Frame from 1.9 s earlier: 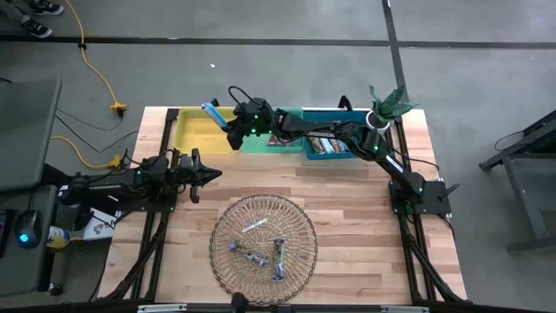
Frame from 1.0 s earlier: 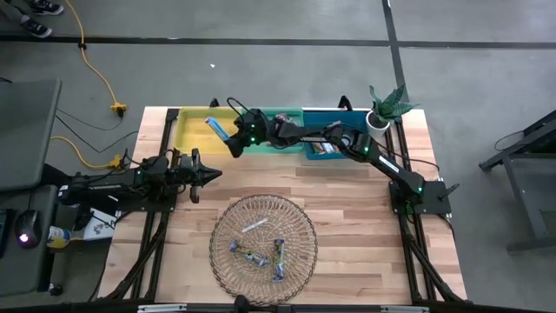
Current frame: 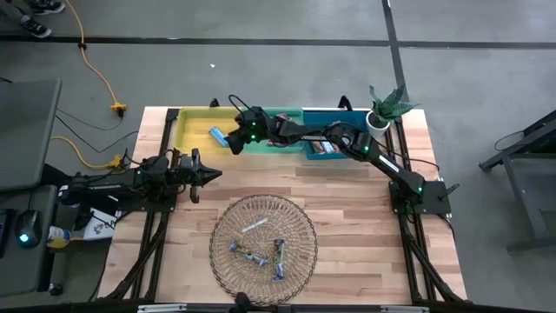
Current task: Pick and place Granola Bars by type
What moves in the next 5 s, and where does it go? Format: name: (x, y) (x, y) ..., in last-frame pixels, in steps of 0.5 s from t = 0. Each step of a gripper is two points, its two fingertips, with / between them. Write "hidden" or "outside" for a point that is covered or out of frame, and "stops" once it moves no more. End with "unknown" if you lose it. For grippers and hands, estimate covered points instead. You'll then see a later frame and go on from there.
robot's right gripper: (224, 138)/(228, 135) (218, 128)/(221, 123) (238, 127)/(239, 120) (261, 160)/(262, 153) (272, 195)/(276, 188) (282, 226)/(289, 222) (278, 244)/(284, 241) (282, 255)/(289, 250) (275, 242)/(284, 236) stops

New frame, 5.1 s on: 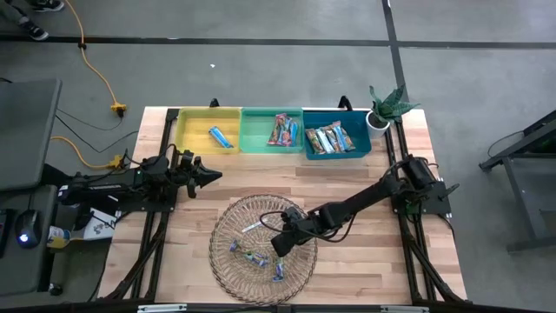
robot's right gripper: (277, 244)/(284, 240) (278, 245)/(284, 240) (276, 243)/(282, 239) (278, 243)/(282, 241) (279, 242)/(281, 241) (278, 245)/(278, 245) (268, 240)/(268, 240) (273, 255)/(273, 255) (269, 271)/(269, 271) (274, 246)/(274, 246) (252, 260)/(252, 260)

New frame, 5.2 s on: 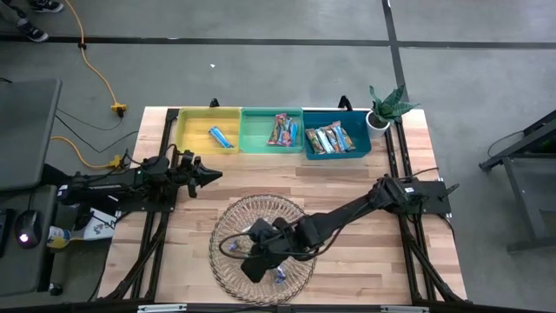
brown granola bar with blue ends: (275, 263) (275, 263) (275, 263) (274, 263) (274, 263) (274, 263) (274, 263) (275, 263) hidden hidden (250, 203)
robot's left gripper: (222, 175)/(222, 175) (223, 176)/(223, 176) (223, 172)/(223, 172) (223, 167)/(223, 167) (222, 163)/(222, 163) (222, 163)/(222, 163) (222, 163)/(222, 163) (222, 163)/(222, 163) (223, 165)/(223, 165) (225, 178)/(225, 178) (225, 180)/(225, 180)
robot's right gripper: (251, 253)/(251, 253) (267, 247)/(267, 247) (268, 255)/(271, 252) (269, 265)/(278, 257) (271, 268)/(280, 260) (269, 269)/(277, 262) (271, 266)/(277, 261) (272, 264)/(275, 262) (271, 259)/(272, 258) (263, 233)/(264, 232) (248, 208)/(249, 206)

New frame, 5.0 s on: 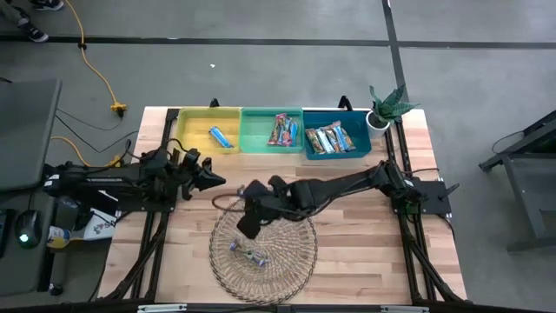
brown granola bar with blue ends: (250, 203) (244, 177) (244, 170) (245, 169) (245, 169) (245, 169) (245, 169) (245, 169) (245, 169) (245, 166) (239, 135)
robot's left gripper: (225, 180)/(225, 180) (233, 175)/(233, 176) (242, 163)/(238, 173) (244, 157)/(242, 169) (250, 155)/(247, 165) (249, 162)/(247, 166) (249, 162)/(247, 166) (249, 163)/(248, 166) (249, 163)/(248, 166) (249, 160)/(248, 163) (242, 128)/(243, 131)
robot's right gripper: (248, 208)/(249, 206) (241, 182)/(242, 181) (243, 173)/(243, 172) (244, 174)/(245, 173) (244, 174)/(245, 173) (244, 174)/(245, 173) (244, 174)/(245, 173) (244, 174)/(245, 172) (241, 179)/(246, 171) (250, 188)/(259, 176) (265, 198)/(274, 186)

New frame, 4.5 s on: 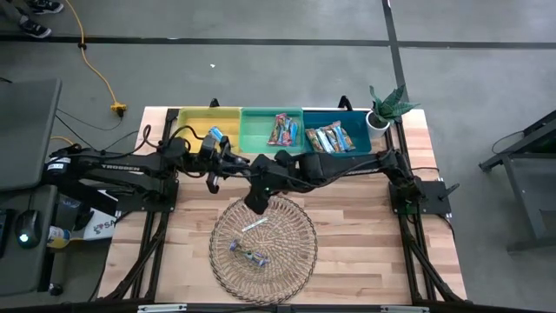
brown granola bar with blue ends: (245, 166) (239, 135) (215, 123) hidden hidden hidden hidden hidden (202, 129) stops
robot's left gripper: (249, 160)/(248, 163) (242, 128)/(243, 131) (213, 107)/(216, 108) (202, 115)/(205, 115) (202, 123)/(205, 124) (203, 124)/(209, 125) (210, 120)/(222, 123) (228, 142)/(227, 153) (216, 166)/(208, 176) (214, 170)/(205, 181) (211, 182)/(203, 190)
robot's right gripper: (250, 188)/(259, 176) (265, 198)/(274, 186) (267, 196)/(276, 185) (267, 192)/(276, 181) (267, 193)/(276, 182) (267, 193)/(276, 182) (267, 193)/(276, 182) (267, 193)/(276, 182) (260, 220)/(265, 206) (243, 241)/(248, 227) (243, 245)/(246, 233)

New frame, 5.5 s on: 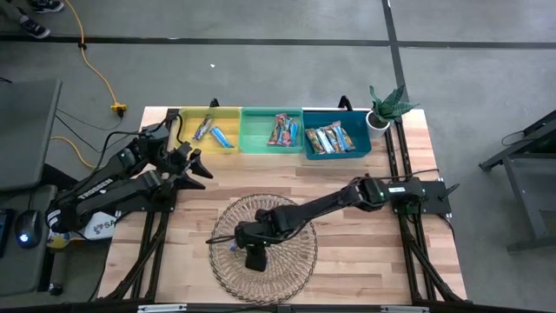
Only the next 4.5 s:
brown granola bar with blue ends: (248, 254) (248, 254) (248, 254) (248, 254) (248, 253) (247, 254) (246, 254) (242, 243) (236, 215) (224, 177)
robot's left gripper: (212, 178)/(205, 187) (213, 174)/(208, 184) (214, 172)/(209, 183) (214, 172)/(209, 182) (214, 171)/(209, 182) (214, 171)/(209, 182) (214, 171)/(209, 182) (214, 171)/(209, 182) (214, 171)/(208, 182) (214, 162)/(207, 173)
robot's right gripper: (250, 252)/(253, 241) (249, 258)/(251, 246) (250, 259)/(253, 247) (250, 265)/(253, 253) (252, 262)/(253, 255) (251, 260)/(252, 257) (248, 259)/(249, 257) (245, 255)/(246, 253) (244, 232)/(244, 230) (230, 188)/(231, 185)

